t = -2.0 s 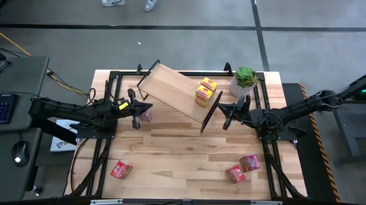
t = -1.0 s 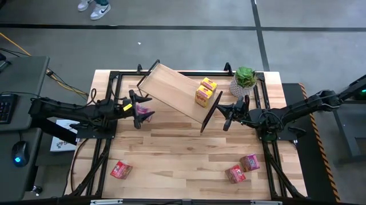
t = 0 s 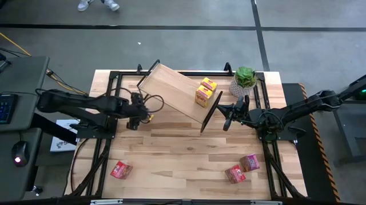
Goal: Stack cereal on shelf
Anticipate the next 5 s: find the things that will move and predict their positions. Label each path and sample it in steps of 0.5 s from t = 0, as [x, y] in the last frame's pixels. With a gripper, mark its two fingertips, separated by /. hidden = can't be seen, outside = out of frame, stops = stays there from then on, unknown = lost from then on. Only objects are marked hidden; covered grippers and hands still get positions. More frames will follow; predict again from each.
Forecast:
purple cereal box: [144, 114] [144, 114] [144, 114] [147, 115] [163, 102] [181, 93] [184, 87] stops
robot's left gripper: [144, 104]/[142, 116] [142, 105]/[140, 117] [142, 109]/[140, 117] [142, 114]/[141, 120] [157, 92]/[157, 100] [178, 89]/[175, 96] [185, 82]/[183, 88] [184, 83]/[182, 90] [184, 81]/[181, 88] [185, 80]/[182, 90] [187, 76]/[183, 86]

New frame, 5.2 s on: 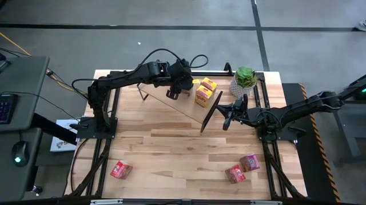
robot's left gripper: [186, 74]/[183, 84] [186, 74]/[182, 84] [172, 66]/[173, 78] [165, 99]/[165, 111] [155, 104]/[155, 115] stops
robot's right gripper: [215, 106]/[215, 106] [215, 106]/[215, 106] [216, 106]/[216, 106] [216, 106]/[216, 106] [216, 106]/[216, 106] [216, 105]/[216, 105] [214, 99]/[217, 93] [220, 121]/[220, 109] [237, 167]/[245, 160] [247, 164]/[261, 159] [248, 163]/[262, 158]

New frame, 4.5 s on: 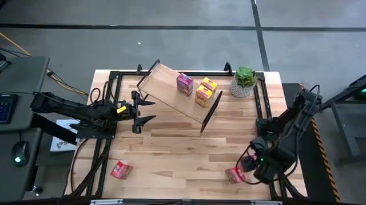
purple cereal box: [249, 163] [249, 163] [249, 163] [249, 163] [249, 163] [246, 160] [222, 133] [201, 111] [184, 95] [182, 96] [179, 97]
robot's right gripper: [247, 164]/[261, 159] [248, 163]/[262, 158] [247, 161]/[261, 158] [246, 162]/[257, 159] [247, 161]/[255, 159] [250, 158]/[255, 156] [227, 133]/[230, 129] [196, 109]/[198, 103] [188, 97]/[192, 92] [186, 97]/[189, 92] [182, 97]/[185, 92]

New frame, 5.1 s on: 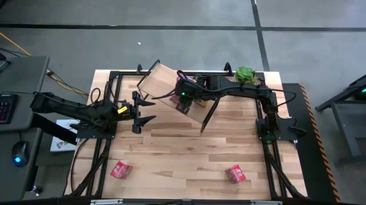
robot's left gripper: [156, 104]/[156, 116] [156, 104]/[156, 116] [156, 105]/[156, 116] [156, 105]/[157, 116] [156, 105]/[157, 116] [156, 105]/[157, 116] [156, 105]/[157, 116] [157, 102]/[159, 113] [164, 99]/[164, 100] stops
robot's right gripper: [181, 97]/[185, 92] [180, 96]/[186, 86] [176, 94]/[181, 83] [189, 105]/[194, 94] [194, 110]/[194, 110] [187, 102]/[187, 102] [184, 99]/[184, 99] [197, 96]/[197, 96] [216, 78]/[216, 78] [219, 70]/[219, 70] [210, 74]/[210, 74]

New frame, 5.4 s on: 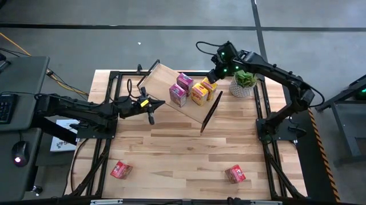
yellow cereal box: [200, 94] [198, 95] [198, 95] [198, 95] [198, 95] [196, 97] [188, 109] [172, 134] [167, 140] stops
yellow cereal box: [208, 89] [207, 90] [206, 91] [207, 90] [206, 90] [205, 93] [202, 98] [196, 108] stops
robot's left gripper: [165, 102]/[165, 102] [166, 103]/[166, 103] [166, 103]/[166, 103] [166, 103]/[166, 103] [166, 103]/[166, 103] [166, 103]/[166, 103] [166, 103]/[166, 103] [166, 104]/[166, 104] [166, 106]/[166, 106] [168, 125]/[168, 125] [180, 133]/[180, 133]
robot's right gripper: [207, 78]/[207, 78] [204, 83]/[204, 83] [202, 83]/[202, 83] [208, 81]/[208, 81] [205, 87]/[205, 87] [203, 88]/[203, 88] [203, 89]/[203, 89] [204, 86]/[204, 86] [204, 86]/[204, 86] [205, 91]/[205, 91] [205, 96]/[205, 96]

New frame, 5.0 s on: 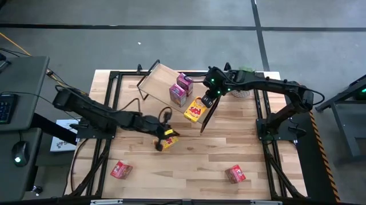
yellow cereal box: [196, 109] [196, 109] [193, 112] [193, 112] [193, 112] [193, 112] [193, 113] [190, 115] [189, 111] [187, 109] [187, 108]
robot's left gripper: [179, 134]/[179, 134] [186, 127]/[186, 127] [184, 127]/[184, 127] [184, 124]/[184, 124] [184, 123]/[184, 123] [186, 121]/[186, 121] [187, 122]/[187, 122] [186, 122]/[186, 122] [185, 114]/[185, 114] stops
robot's right gripper: [205, 96]/[205, 96] [204, 99]/[204, 99] [203, 103]/[203, 103] [203, 98]/[203, 98] [203, 97]/[203, 97] [203, 98]/[203, 98] [202, 106]/[202, 106] [200, 108]/[200, 108] [196, 106]/[196, 106] [196, 104]/[196, 104] [196, 102]/[196, 102]

